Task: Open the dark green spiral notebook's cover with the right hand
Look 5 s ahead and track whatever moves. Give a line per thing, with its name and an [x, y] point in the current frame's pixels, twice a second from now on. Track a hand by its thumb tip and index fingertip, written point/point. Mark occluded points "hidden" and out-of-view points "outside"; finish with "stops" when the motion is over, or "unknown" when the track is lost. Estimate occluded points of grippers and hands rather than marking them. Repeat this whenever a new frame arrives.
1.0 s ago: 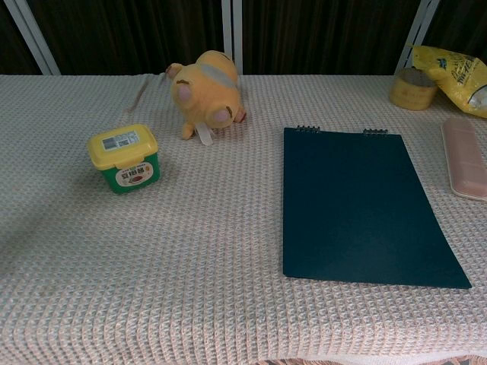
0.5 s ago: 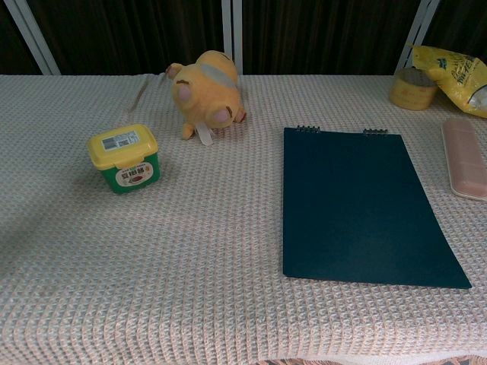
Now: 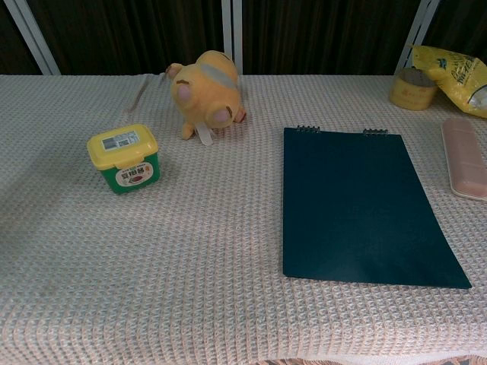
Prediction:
dark green spiral notebook: [360, 208] [360, 208] [360, 208] [360, 208] [360, 207] [359, 205] [359, 205] [357, 202] [355, 198] [353, 184] [355, 144]
right five-fingered robot hand: outside [485, 255]/[428, 164] [474, 286]/[397, 194] [463, 300]/[385, 211] [453, 285]/[391, 211] [448, 280]/[411, 240] [442, 278]/[413, 244] [439, 274]/[421, 249] [438, 259]/[445, 250] [433, 187]/[440, 180] [427, 25]/[431, 17]

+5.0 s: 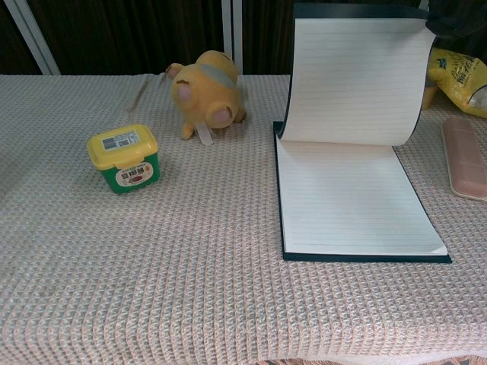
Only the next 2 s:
dark green spiral notebook: [355, 144] [351, 143] [345, 163] [345, 169] [345, 169]
right five-fingered robot hand: [427, 25]/[431, 17] outside [386, 4]/[396, 0] [441, 36]/[449, 4] outside

